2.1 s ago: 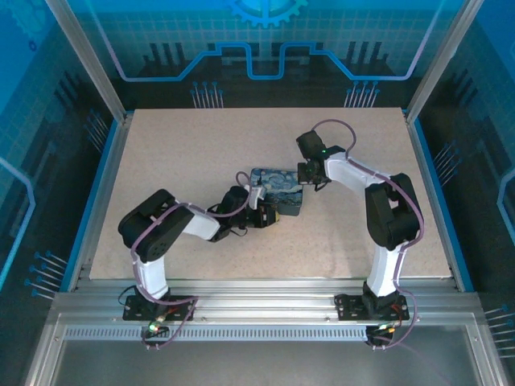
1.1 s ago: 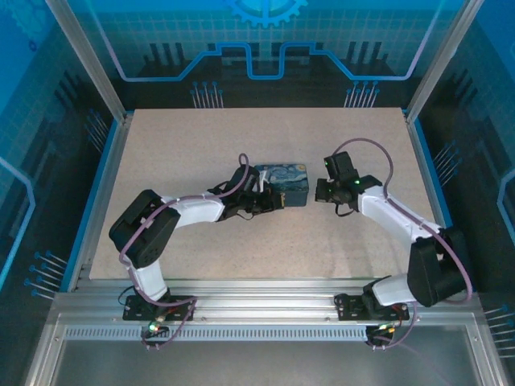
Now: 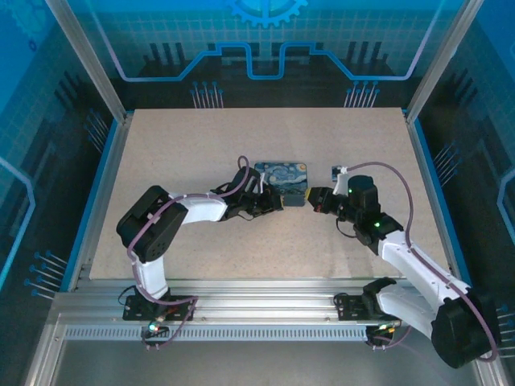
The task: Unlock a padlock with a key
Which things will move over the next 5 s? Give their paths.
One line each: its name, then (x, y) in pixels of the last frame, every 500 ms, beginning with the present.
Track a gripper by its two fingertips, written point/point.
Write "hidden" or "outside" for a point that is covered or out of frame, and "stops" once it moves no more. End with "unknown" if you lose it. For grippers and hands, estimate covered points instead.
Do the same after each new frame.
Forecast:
small silver key: (306, 192) (312, 203) (306, 207) (301, 210) (296, 208) (292, 206) (288, 204) stops
robot's left gripper: (279, 202)/(280, 201) (279, 199)/(280, 198) (280, 196)/(281, 196) (281, 196)/(282, 195) (282, 194)/(283, 194) (283, 191)/(284, 191) (283, 192)/(284, 191) (284, 190)/(285, 190) stops
robot's right gripper: (309, 189)/(309, 189) (316, 202)/(316, 202) (308, 209)/(308, 209) (305, 208)/(305, 208) (298, 205)/(298, 205) (292, 204)/(293, 204) (292, 204)/(292, 204) (292, 201)/(292, 202) (288, 203)/(288, 203) (287, 201)/(287, 201) (292, 202)/(292, 202)

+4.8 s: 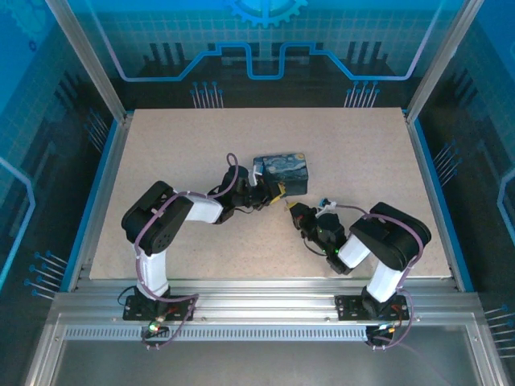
Starry Night tin box: (281, 175) (280, 174) (279, 173) (278, 171) (275, 169) (272, 168) (269, 167) (270, 168) (272, 174) (273, 179) (273, 181)
small blue padlock: (282, 191) (282, 191) (282, 190) (280, 188) (278, 186) (276, 183) (274, 183) (274, 185) (274, 193) (274, 199) (274, 201)
small silver key: (287, 203) (287, 200) (285, 198) (283, 195) (281, 192) (278, 190) (276, 190) (276, 191) (276, 200) (276, 207) (274, 208)
robot's left gripper: (282, 188)/(283, 188) (282, 188)/(283, 187) (281, 186)/(282, 186) (280, 184)/(281, 183) (278, 183)/(279, 182) (276, 180)/(277, 179) (274, 181)/(275, 180) (274, 183)/(275, 182) (274, 192)/(275, 192) (273, 194)/(274, 193) (272, 197)/(272, 196)
robot's right gripper: (292, 203)/(292, 203) (291, 200)/(291, 200) (289, 199)/(289, 199) (287, 195)/(287, 196) (285, 194)/(285, 194) (282, 188)/(282, 188) (280, 188)/(280, 189) (279, 189)/(279, 192) (290, 195)/(292, 202) (298, 208)/(305, 212) (283, 208)/(293, 209)

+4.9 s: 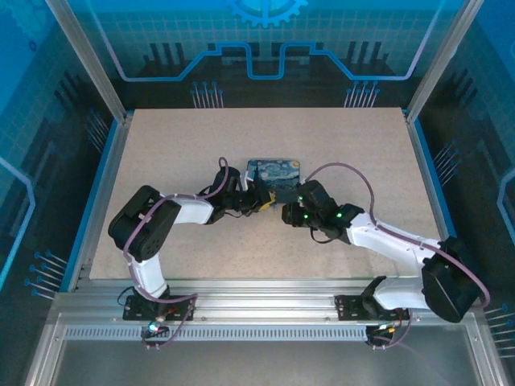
robot's left gripper: (272, 197)/(272, 196) (271, 196)/(272, 196) (272, 197)/(273, 196) (272, 197)/(273, 196) (272, 196)/(273, 196) (271, 197)/(272, 196) (265, 205)/(271, 200) (256, 198)/(263, 193) (249, 197)/(257, 192) (247, 196)/(255, 191) (245, 195)/(253, 189)
robot's right gripper: (286, 209)/(295, 210) (271, 203)/(282, 202) (270, 204)/(282, 203) (271, 207)/(281, 206) (270, 206)/(278, 204) (273, 206)/(274, 206) (271, 214)/(271, 214) (275, 211)/(275, 211) (276, 215)/(277, 215) stops

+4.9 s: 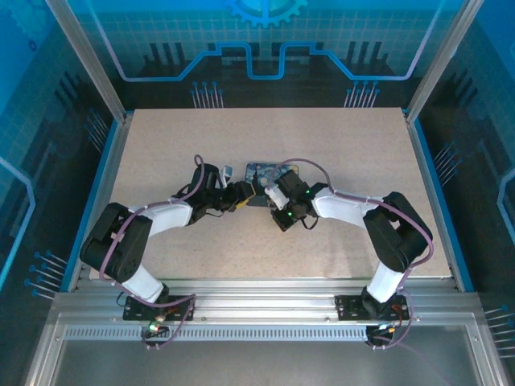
robot's left gripper: (245, 195)/(253, 189) (242, 196)/(252, 189) (234, 211)/(246, 205) (234, 216)/(246, 211) (234, 216)/(246, 211) (234, 216)/(246, 211) (234, 217)/(246, 212) (234, 218)/(247, 212) (234, 218)/(246, 213) stops

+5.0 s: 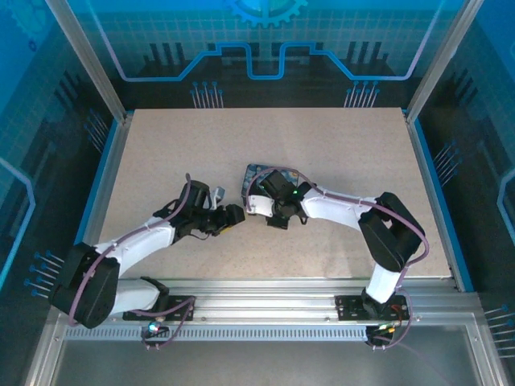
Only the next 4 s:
robot's left gripper: (231, 221)/(244, 215) (223, 220)/(241, 213) (222, 207)/(243, 199) (222, 208)/(243, 199) (222, 207)/(243, 199) (222, 207)/(243, 199) (216, 206)/(237, 197) (188, 180)/(214, 173) (147, 183)/(175, 175)
robot's right gripper: (270, 213)/(270, 213) (273, 199)/(273, 199) (313, 181)/(313, 181) (326, 195)/(326, 195) (320, 197)/(321, 197) (324, 198)/(330, 200) (340, 189)/(350, 192) (334, 183)/(362, 188) (347, 182)/(376, 185)

